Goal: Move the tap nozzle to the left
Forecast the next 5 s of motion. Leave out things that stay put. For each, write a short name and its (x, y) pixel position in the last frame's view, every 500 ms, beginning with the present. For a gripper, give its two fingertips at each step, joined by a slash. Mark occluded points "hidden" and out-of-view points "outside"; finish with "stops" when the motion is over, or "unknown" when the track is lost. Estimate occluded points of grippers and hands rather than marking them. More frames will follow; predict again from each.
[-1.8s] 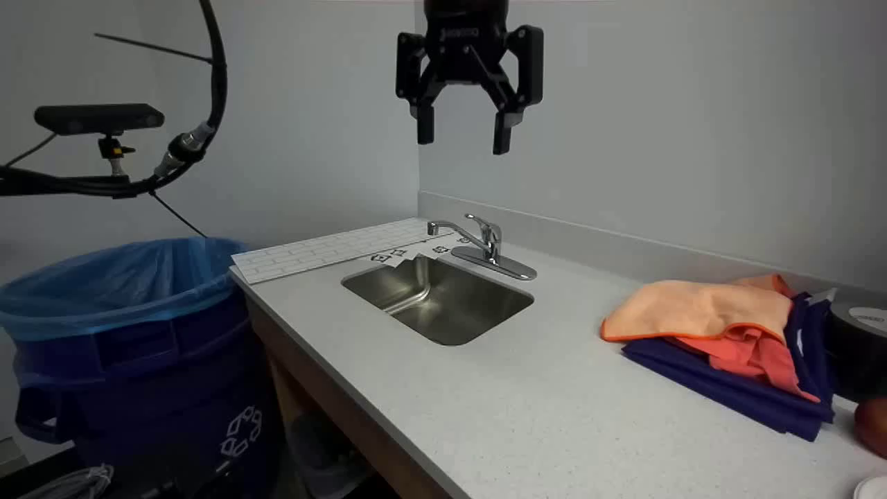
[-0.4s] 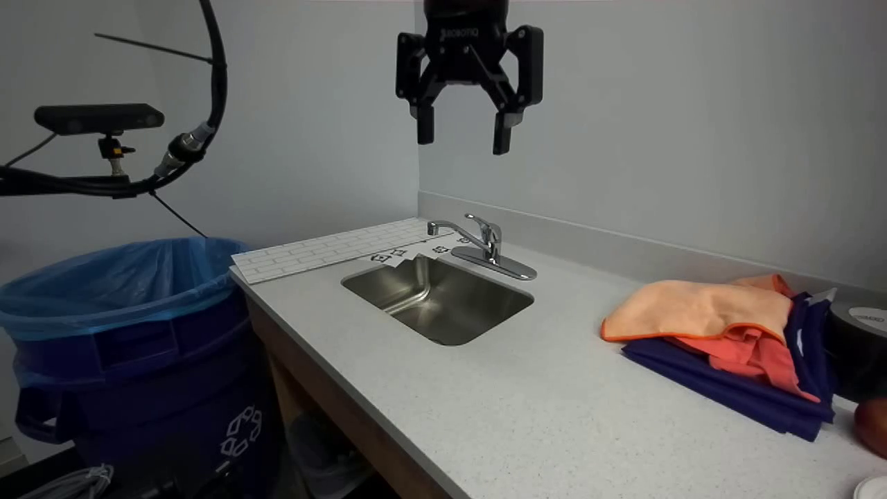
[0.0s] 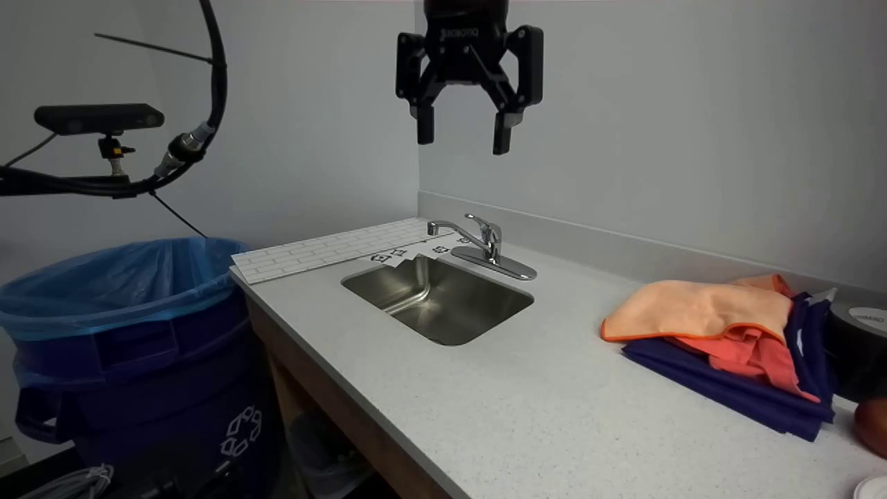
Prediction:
gripper: (498, 154)/(430, 145) (497, 159)/(429, 150) (512, 184)/(447, 174) (505, 205)/(448, 197) (490, 221)/(440, 214) (483, 233)/(437, 226) (477, 245)/(434, 238) (477, 246)/(434, 239) (490, 246)/(448, 241) (502, 243)/(460, 240) (493, 241)/(454, 235)

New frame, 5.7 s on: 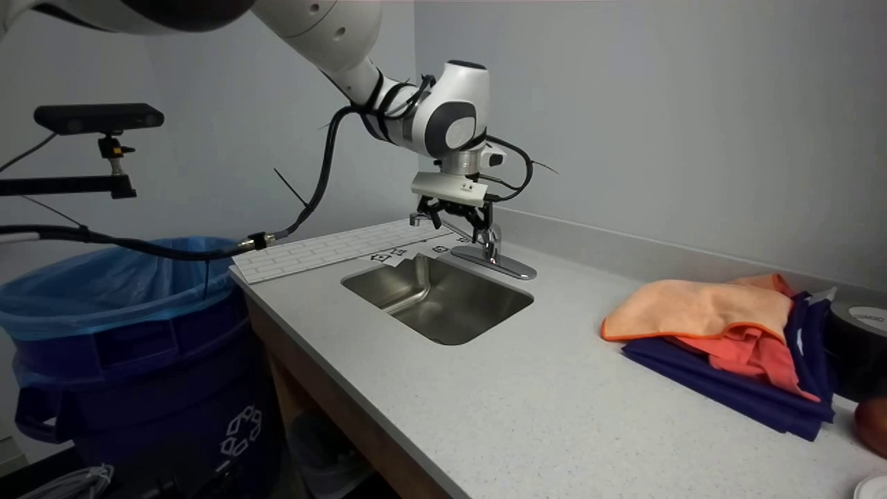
gripper: (473, 241)/(437, 232) (462, 239)/(427, 228) (457, 235)/(424, 223) (455, 229)/(424, 217) (453, 222)/(422, 210) (452, 220)/(421, 208) (448, 208)/(417, 194) (441, 197)/(410, 181) (427, 215)/(394, 199) (423, 218)/(386, 206) (436, 204)/(396, 199)

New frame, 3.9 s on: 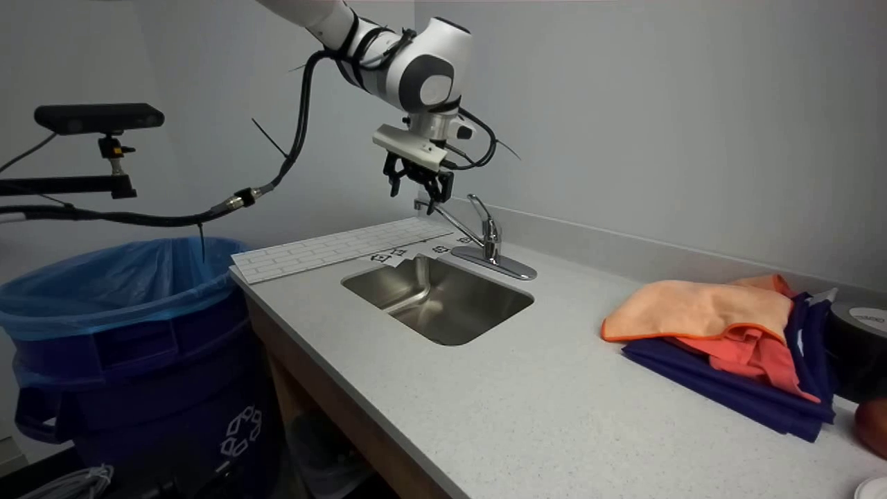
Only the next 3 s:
gripper: (430, 213)/(397, 197) (422, 219)/(385, 206) (434, 206)/(395, 201) stops

